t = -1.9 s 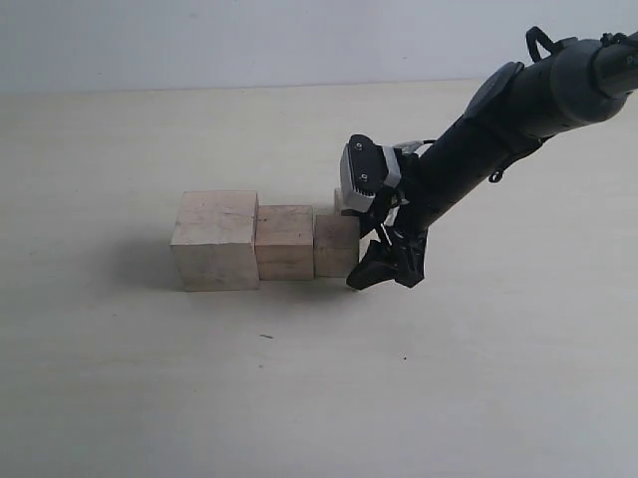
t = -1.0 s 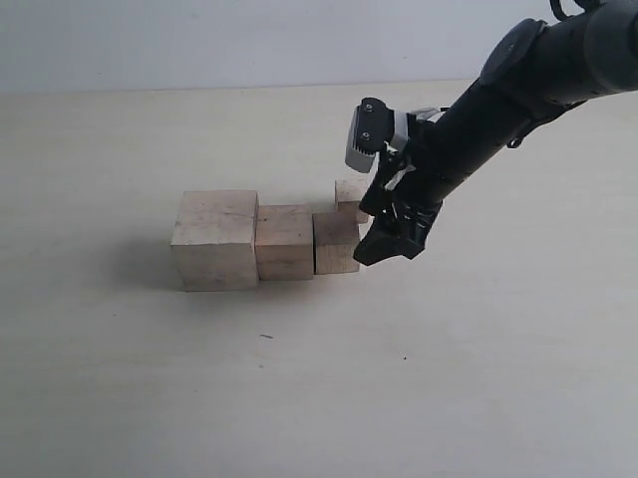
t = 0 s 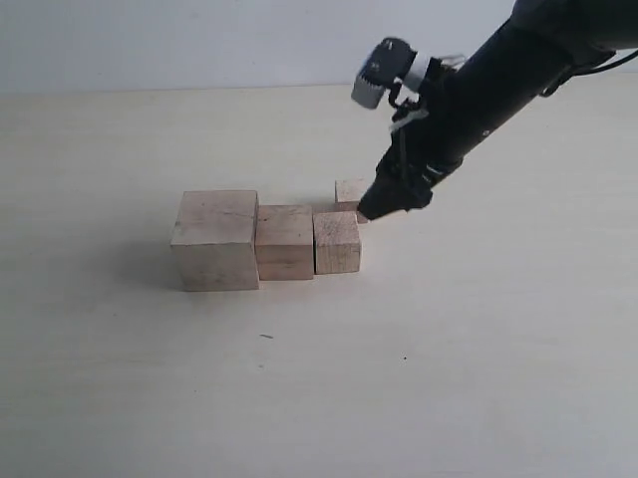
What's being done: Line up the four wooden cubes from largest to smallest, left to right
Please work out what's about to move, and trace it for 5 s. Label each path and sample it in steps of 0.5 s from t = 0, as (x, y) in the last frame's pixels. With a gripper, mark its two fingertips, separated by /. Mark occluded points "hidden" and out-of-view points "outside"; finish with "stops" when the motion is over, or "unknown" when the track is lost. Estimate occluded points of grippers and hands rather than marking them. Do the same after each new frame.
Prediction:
smallest wooden cube: (352, 201) (352, 201) (352, 201) (352, 201) (352, 201) (364, 190) (384, 170) (407, 159) (431, 155) (397, 235) (392, 237)
robot's right gripper: (363, 220)/(380, 182) (307, 142)/(307, 142) (360, 143)/(362, 143) (323, 175)/(376, 166) (322, 178)/(375, 173) (332, 204)/(378, 198) (336, 186)/(371, 175) (398, 160)/(420, 137) (432, 160)/(439, 132) (406, 242)/(396, 215) (402, 246)/(393, 219)

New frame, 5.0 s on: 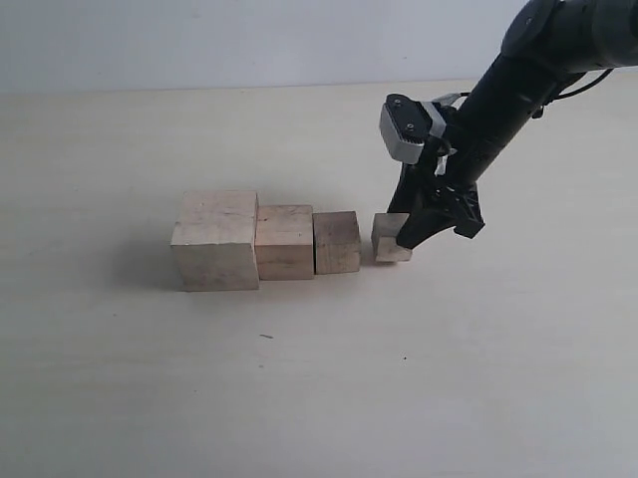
smallest wooden cube: (392, 237) (380, 244) (378, 246) stops
robot's right gripper: (402, 246)/(393, 219) (387, 253)/(380, 225) (384, 259)/(378, 218) (422, 230)/(422, 186) (410, 239)/(416, 199) (398, 237)/(408, 199) (396, 236)/(406, 199) (408, 224)/(423, 186) (434, 136)/(450, 132) (443, 19)/(443, 19) outside

